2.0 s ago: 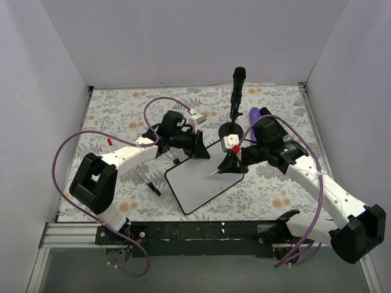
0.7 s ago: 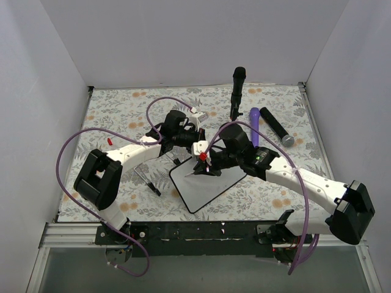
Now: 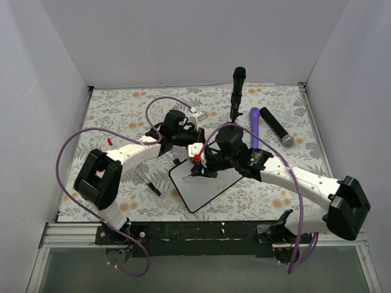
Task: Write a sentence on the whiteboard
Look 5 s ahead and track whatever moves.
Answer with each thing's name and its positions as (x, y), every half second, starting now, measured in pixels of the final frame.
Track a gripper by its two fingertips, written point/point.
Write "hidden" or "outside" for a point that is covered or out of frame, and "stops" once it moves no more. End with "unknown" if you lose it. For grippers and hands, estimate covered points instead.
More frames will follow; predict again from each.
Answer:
white marker with red tip: (195, 173) (195, 171) (199, 166) (198, 169) (201, 170) (203, 171) stops
robot's right gripper: (191, 173)/(191, 171) (192, 171)/(192, 169) (195, 166)/(195, 165) (194, 169)/(194, 167) (198, 177)/(198, 175) (200, 176)/(200, 174) (200, 173)/(200, 171) (202, 169)/(202, 167) (203, 170)/(203, 168) (202, 175)/(202, 173) (201, 171)/(201, 169)

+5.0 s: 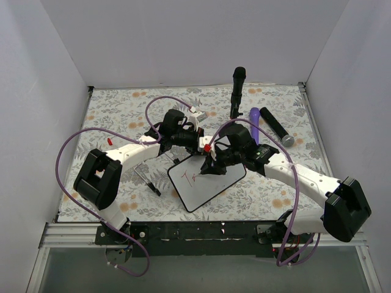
white marker with red tip: (205, 171) (209, 168) (211, 168) (211, 166) (211, 164) (210, 163) (209, 163) (209, 165) (210, 167) (208, 170) (208, 171)
robot's right gripper: (201, 171)/(201, 169) (206, 168)/(206, 166) (209, 168)/(209, 166) (208, 166)/(208, 164) (209, 163)/(209, 162) (205, 161)/(205, 160) (205, 161)/(205, 160) (209, 172)/(209, 170) (207, 167)/(207, 166) (204, 169)/(204, 167) (204, 171)/(204, 169)

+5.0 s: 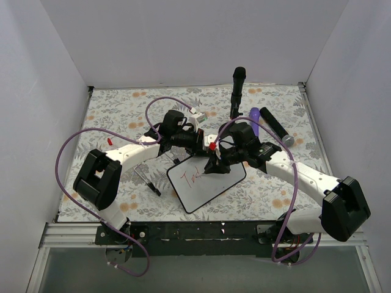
white marker with red tip: (208, 171) (209, 173) (210, 172) (211, 168) (213, 167) (214, 166) (213, 165) stops
robot's right gripper: (204, 171)/(204, 169) (206, 173)/(206, 171) (207, 172)/(207, 170) (207, 168)/(207, 167) (209, 171)/(209, 170) (210, 166)/(210, 164) (209, 165)/(210, 163) (209, 165)/(209, 163) (211, 166)/(211, 164) stops

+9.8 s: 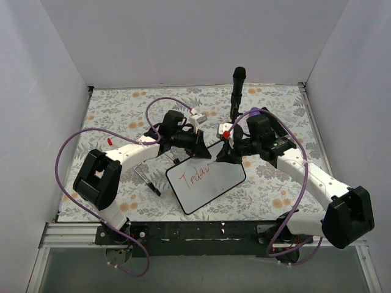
white marker with red tip: (219, 159) (221, 163) (220, 170) (218, 176) (219, 169) (221, 164) (221, 166) (222, 172) (221, 176) stops
robot's right gripper: (216, 159)/(216, 157) (218, 162)/(218, 160) (218, 175)/(218, 173) (214, 177)/(214, 175) (217, 165)/(218, 163) (217, 163)/(218, 162) (218, 165)/(218, 163) (220, 171)/(220, 170) (217, 175)/(217, 174) stops

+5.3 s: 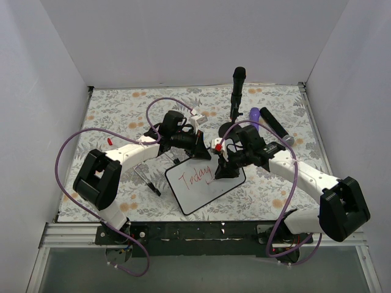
white marker with red tip: (219, 176) (219, 170) (223, 165) (227, 167) (227, 166) (228, 165) (229, 164) (226, 161) stops
robot's right gripper: (215, 176)/(215, 175) (213, 170)/(213, 169) (221, 167)/(221, 165) (225, 166)/(225, 165) (226, 166)/(226, 164) (226, 165)/(226, 163) (227, 164)/(227, 162) (222, 162)/(222, 160) stops

